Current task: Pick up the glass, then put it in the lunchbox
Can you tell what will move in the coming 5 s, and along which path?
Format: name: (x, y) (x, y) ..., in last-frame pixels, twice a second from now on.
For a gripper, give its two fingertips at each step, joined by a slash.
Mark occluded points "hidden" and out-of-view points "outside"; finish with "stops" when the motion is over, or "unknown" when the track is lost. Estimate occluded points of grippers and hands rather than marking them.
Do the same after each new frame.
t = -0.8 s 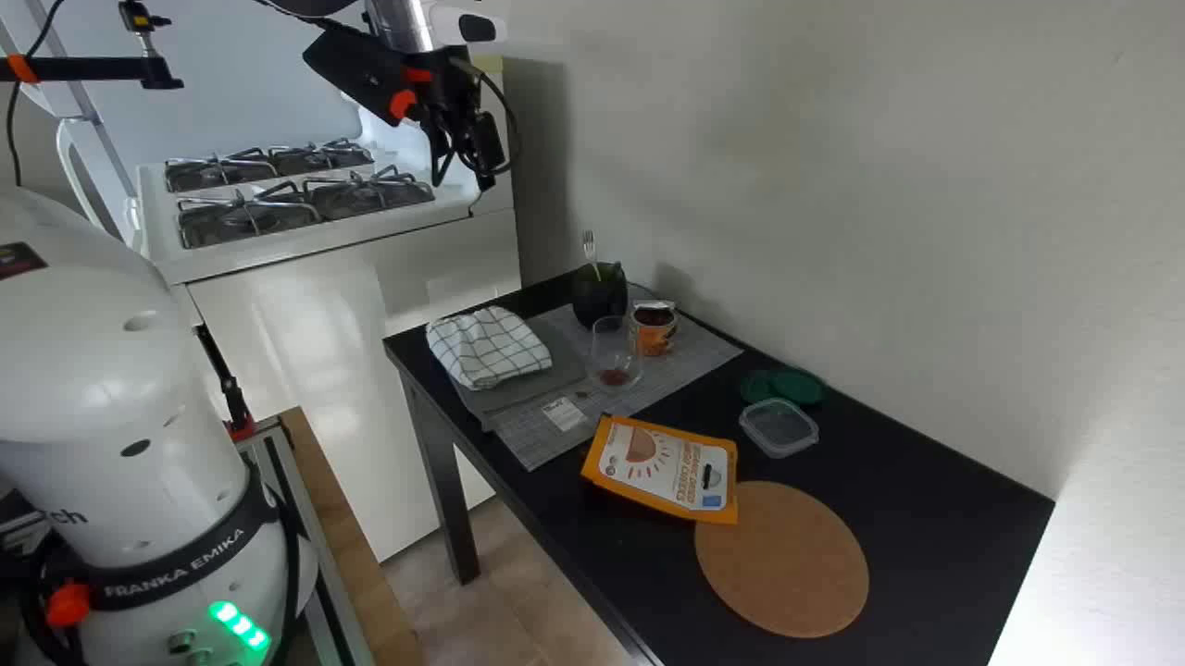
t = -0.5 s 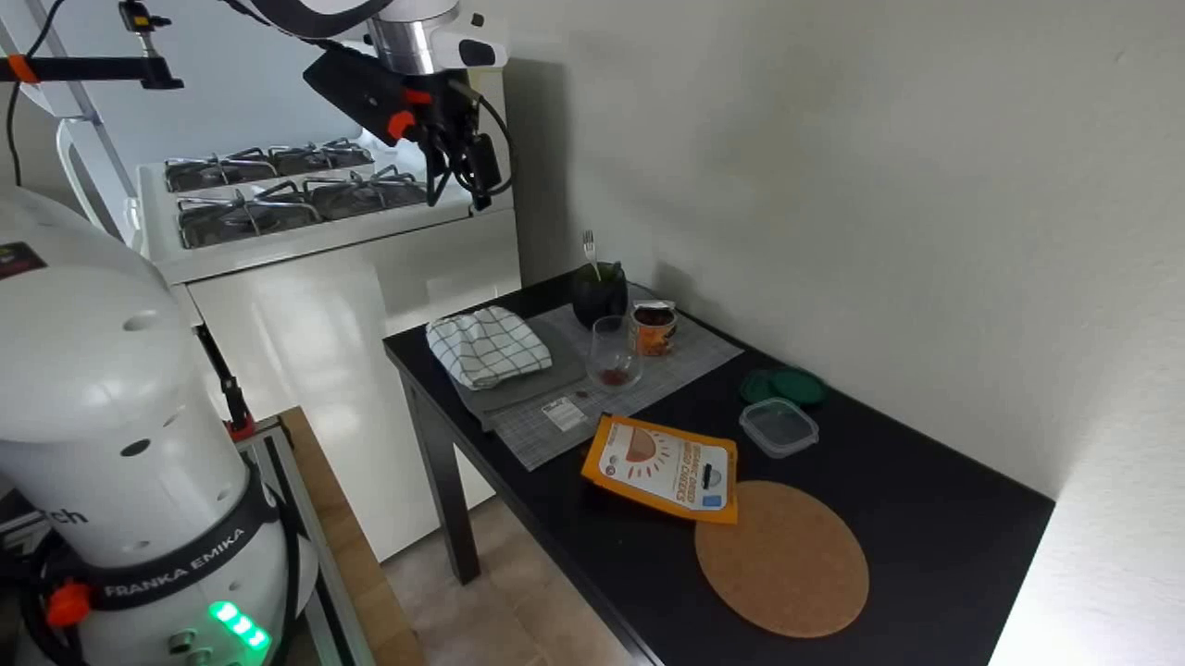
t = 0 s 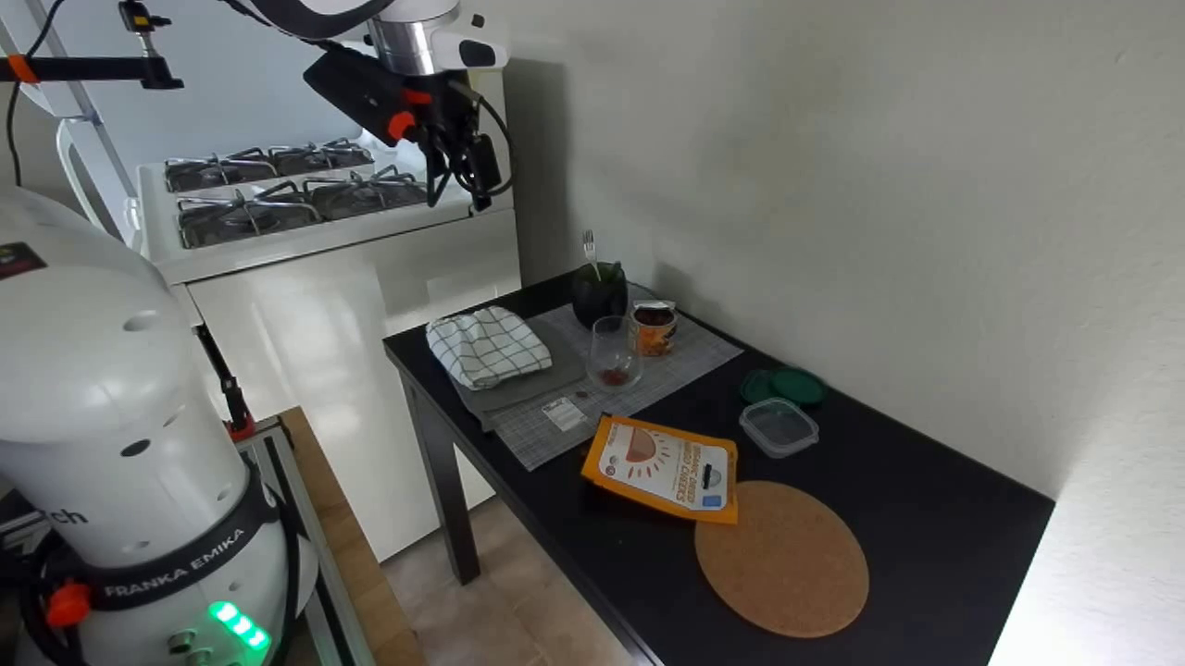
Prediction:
clear stemless glass: (615, 353) (615, 353) (615, 353) (615, 353) (615, 353) (615, 353) (615, 353) (615, 353) (615, 353) (605, 350) (629, 332)
gripper: (484, 208)/(443, 178) (491, 200)/(449, 169) (568, 205)/(528, 160) (591, 235)/(554, 180) (587, 250)/(555, 194) (601, 303)/(581, 259) (625, 335)/(606, 297) (628, 342)/(607, 306) (635, 355)/(619, 328) (622, 356)/(617, 349) (620, 347)/(619, 345)

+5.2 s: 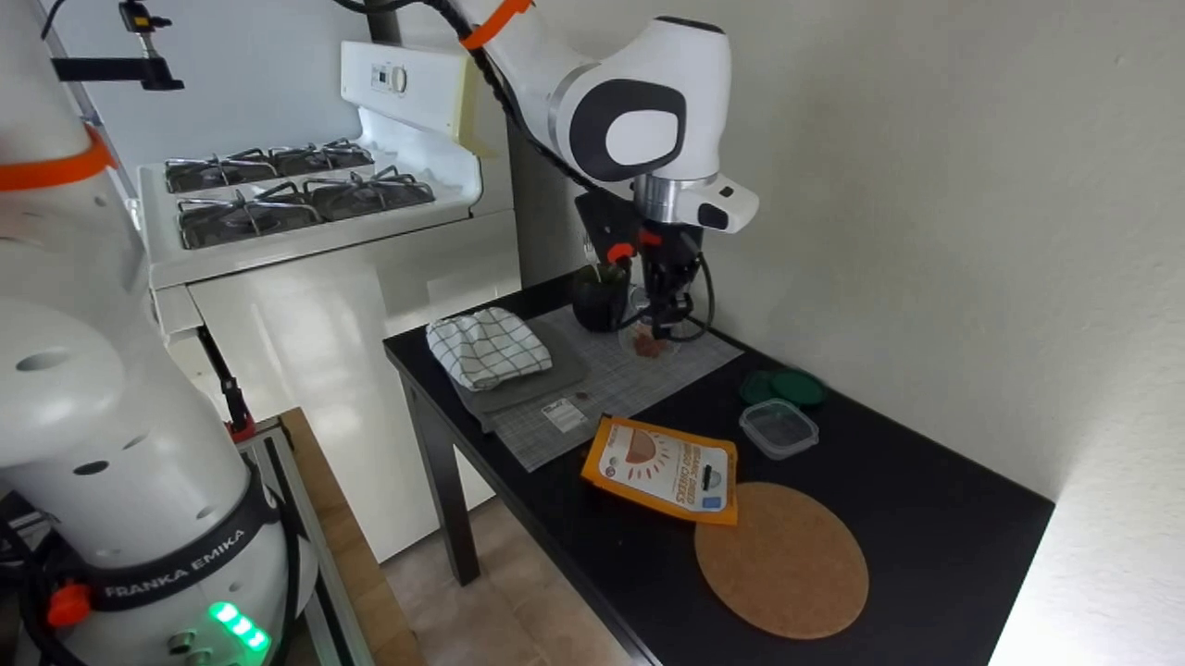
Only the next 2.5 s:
clear stemless glass: (646, 322) (729, 322) (773, 357) (785, 379) (789, 381) (786, 398)
gripper: (658, 337)/(657, 335) (770, 346)/(769, 343) (772, 370)/(772, 368) (797, 387)/(797, 385) (792, 390)/(792, 388) (789, 409)/(789, 407)

